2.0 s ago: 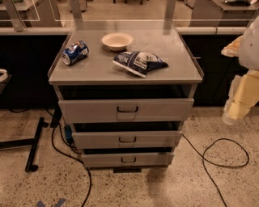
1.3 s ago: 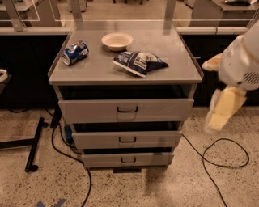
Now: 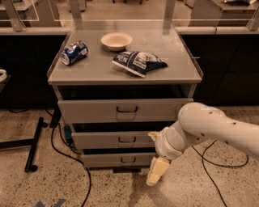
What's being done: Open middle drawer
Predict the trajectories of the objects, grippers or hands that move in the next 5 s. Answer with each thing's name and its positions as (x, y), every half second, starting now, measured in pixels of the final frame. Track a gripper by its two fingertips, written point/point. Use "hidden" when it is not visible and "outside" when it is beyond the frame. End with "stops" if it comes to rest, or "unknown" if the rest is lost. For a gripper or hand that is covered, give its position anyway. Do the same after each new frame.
robot gripper: (149, 134)/(150, 184) (150, 131)/(148, 180) (148, 130)/(148, 176) (146, 128)/(147, 170) (147, 129)/(148, 166) (150, 128)/(148, 163) (151, 126)/(146, 160) (150, 127)/(145, 158) (149, 128)/(144, 156) (149, 130)/(143, 154) (147, 136)/(144, 150)

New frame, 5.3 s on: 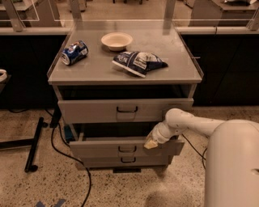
grey drawer with black handle: (127, 142) (127, 142) (126, 142) (127, 143) (127, 145) (127, 147) (127, 149) (127, 152) (127, 155) stops
robot gripper: (146, 139)/(145, 147) (146, 140)/(145, 147) (145, 140)/(144, 148) (146, 140)/(143, 158) (150, 141)/(145, 178) (150, 145)/(145, 179) (149, 149)/(145, 173) (146, 157)/(145, 169) (145, 163)/(146, 174) (145, 164)/(146, 175) (145, 162)/(147, 181)

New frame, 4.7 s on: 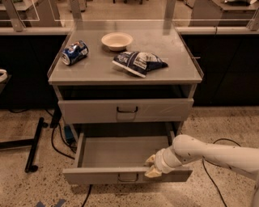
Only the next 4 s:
grey drawer with black handle: (127, 156) (127, 156) (127, 156) (127, 156) (127, 156) (128, 158) (128, 165) stops
robot gripper: (145, 164)/(146, 175) (145, 161)/(147, 185) (145, 158)/(149, 194) (145, 158)/(149, 200) (144, 164)/(147, 199) (143, 169)/(144, 188) (143, 181)/(145, 190) stops

